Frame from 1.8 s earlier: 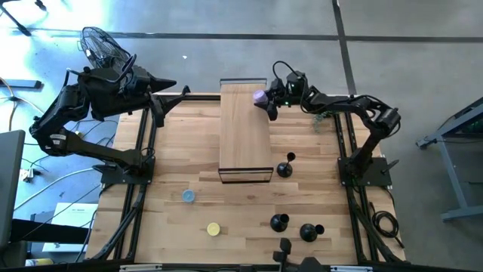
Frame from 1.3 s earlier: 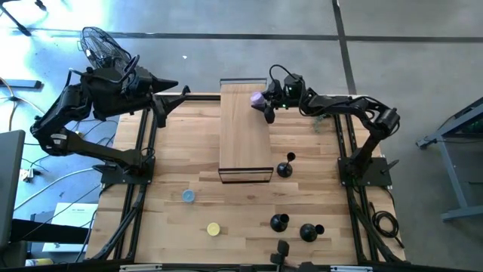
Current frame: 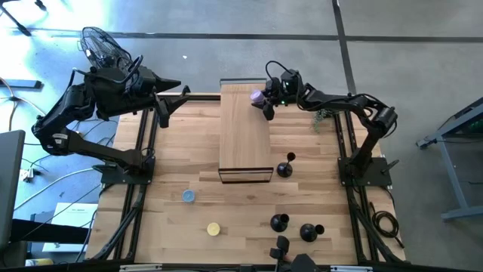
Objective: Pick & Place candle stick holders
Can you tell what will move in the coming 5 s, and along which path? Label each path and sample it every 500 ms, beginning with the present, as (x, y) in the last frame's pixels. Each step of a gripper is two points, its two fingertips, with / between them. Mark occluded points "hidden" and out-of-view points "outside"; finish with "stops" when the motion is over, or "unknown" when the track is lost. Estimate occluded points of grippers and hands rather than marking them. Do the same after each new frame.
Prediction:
robot's left gripper: (182, 83)/(190, 97) (182, 83)/(190, 97) (182, 83)/(190, 97) (182, 83)/(190, 97) (182, 83)/(190, 98) (182, 83)/(190, 98) (182, 84)/(190, 98) (182, 84)/(190, 98) (182, 84)/(190, 98) (187, 91)/(194, 105) (200, 104)/(206, 117)
robot's right gripper: (252, 103)/(254, 95) (253, 104)/(255, 96) (253, 104)/(255, 97) (253, 104)/(256, 96) (253, 104)/(256, 95) (251, 103)/(254, 94) (248, 97)/(250, 87) (244, 85)/(246, 73) (275, 89)/(275, 74) (310, 126)/(307, 112) (316, 149)/(316, 137)

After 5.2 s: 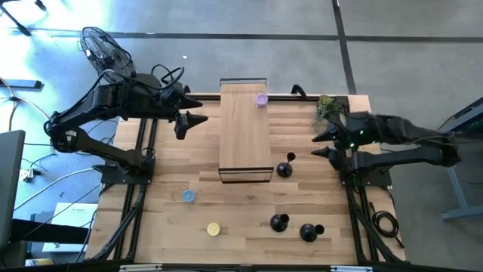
black candlestick holder: (286, 165) (286, 165) (286, 165) (286, 165) (286, 165) (286, 165) (286, 164) (287, 161) (290, 147) (285, 138) (273, 138)
robot's left gripper: (203, 105)/(209, 118) (205, 105)/(211, 117) (205, 104)/(210, 117) (205, 105)/(210, 117) (205, 104)/(210, 116) (204, 104)/(210, 117) (202, 106)/(208, 119) (207, 111)/(213, 124) (215, 116)/(219, 131) (240, 123)/(237, 140) (259, 124)/(257, 141)
robot's right gripper: (310, 153)/(311, 142) (295, 161)/(296, 149) (292, 163)/(294, 151) (290, 164)/(291, 152) (286, 163)/(288, 152) (286, 159)/(287, 154) (286, 158)/(287, 154) (287, 156)/(288, 152) (292, 142)/(293, 138) (301, 125)/(302, 120) (279, 135)/(279, 129)

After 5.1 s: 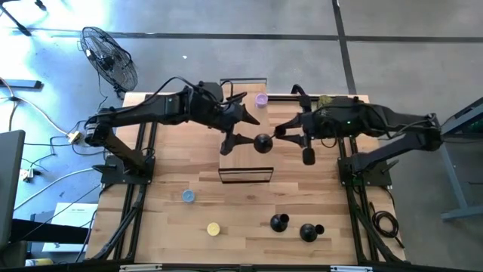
black candlestick holder: (269, 140) (257, 139) (255, 139) (255, 139) (255, 138) (255, 136) (249, 123) (229, 92) (221, 78) (220, 77) (225, 78)
robot's left gripper: (260, 125)/(257, 142) (259, 129)/(256, 145) (260, 128)/(257, 143) (262, 132)/(260, 141) (262, 137)/(261, 138) (261, 137)/(261, 137) (260, 125)/(260, 126) (233, 91)/(233, 92) (226, 74)/(226, 75) (221, 77)/(221, 77) (231, 78)/(231, 78)
robot's right gripper: (275, 136)/(275, 130) (264, 136)/(263, 130) (262, 137)/(262, 130) (262, 137)/(262, 131) (262, 135)/(262, 128) (264, 137)/(265, 117) (291, 139)/(294, 117) (301, 148)/(301, 126) (301, 156)/(299, 135) (301, 155)/(299, 135) (299, 136)/(300, 117)

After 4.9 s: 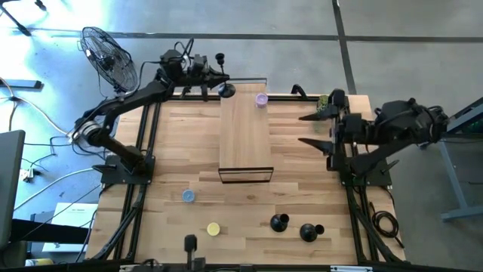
black candlestick holder: (225, 78) (228, 81) (230, 83) (231, 86) (232, 89) (232, 91) stops
robot's left gripper: (230, 77)/(230, 78) (233, 79)/(233, 80) (235, 82)/(235, 82) (236, 86)/(236, 86) (237, 88)/(237, 88) (237, 91)/(237, 92) (238, 94)/(238, 95) (238, 95)/(238, 97) (238, 93)/(238, 96) (238, 88)/(239, 98) (238, 88)/(238, 98)
robot's right gripper: (298, 138)/(299, 120) (300, 124)/(302, 106) (299, 125)/(301, 108) (299, 123)/(301, 106) (297, 119)/(299, 103) (297, 118)/(299, 101) (297, 118)/(299, 101) (297, 118)/(299, 102) (297, 120)/(298, 104) stops

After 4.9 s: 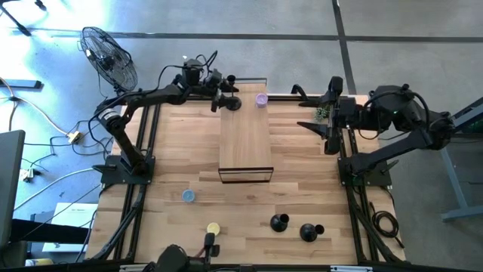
robot's left gripper: (239, 91)/(238, 101) (237, 77)/(237, 90) (239, 68)/(238, 82) (227, 57)/(214, 70) (206, 80)/(182, 89) (171, 78)/(144, 96) (177, 100)/(173, 114) (166, 122)/(169, 136) (161, 129)/(167, 141) (172, 155)/(176, 169) (175, 167)/(181, 181)
robot's right gripper: (296, 123)/(298, 106) (296, 125)/(297, 108) (297, 124)/(297, 107) (296, 122)/(297, 105) (295, 136)/(294, 119) (292, 164)/(288, 146) (279, 177)/(276, 159) (264, 171)/(264, 154) (257, 173)/(258, 156) (258, 178)/(259, 161) (259, 187)/(258, 170)

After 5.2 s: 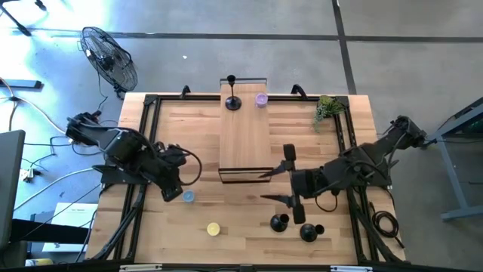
robot's left gripper: (176, 169)/(182, 183) (174, 172)/(183, 187) (178, 184)/(191, 198) (173, 188)/(188, 198) (173, 189)/(189, 198) (178, 193)/(194, 200) stops

